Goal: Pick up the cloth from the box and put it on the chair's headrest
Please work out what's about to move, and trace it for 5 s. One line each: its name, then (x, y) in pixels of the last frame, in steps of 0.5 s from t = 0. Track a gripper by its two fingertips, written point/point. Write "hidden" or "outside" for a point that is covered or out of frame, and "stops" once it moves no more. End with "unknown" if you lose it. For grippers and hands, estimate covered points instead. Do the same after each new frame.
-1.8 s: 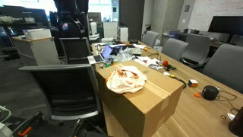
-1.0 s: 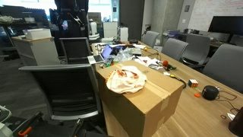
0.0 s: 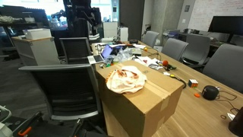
gripper: (95, 35)/(78, 33) (102, 30)/(86, 29) (112, 30)/(98, 30) (120, 44)/(107, 41) (122, 55)/(111, 49) (123, 60)/(112, 55) (123, 67)/(113, 61) (124, 72)/(115, 65) (126, 76)/(116, 69) (124, 77)/(115, 72) (120, 77)/(112, 70)

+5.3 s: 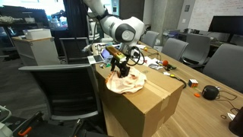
peach cloth with orange print: (126, 80) (126, 80) (125, 79) (125, 78) (125, 74) (121, 65) (116, 58) (110, 52) (103, 48) (94, 46) (85, 46)
gripper: (120, 80)/(112, 72) (120, 81)/(113, 74) (118, 77)/(116, 75) (117, 72)/(117, 71) (118, 62)/(117, 62) (117, 48)/(117, 48) (115, 35)/(114, 35) (108, 28)/(107, 28) (99, 25)/(98, 25) (88, 23)/(88, 23) (78, 23)/(77, 23)

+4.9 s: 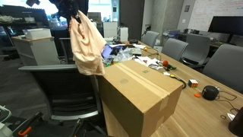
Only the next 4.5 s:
peach cloth with orange print: (87, 45) (78, 48) (69, 53) (69, 53) (68, 52) (70, 58) (75, 72) stops
gripper: (81, 22)/(80, 23) (70, 25)/(70, 26) (62, 28)/(61, 29) (60, 28)/(59, 28) (60, 26)/(59, 27) (58, 26)/(57, 27) (63, 23)/(53, 27) (68, 20)/(52, 26) (76, 19)/(59, 25) (81, 32)/(61, 34)

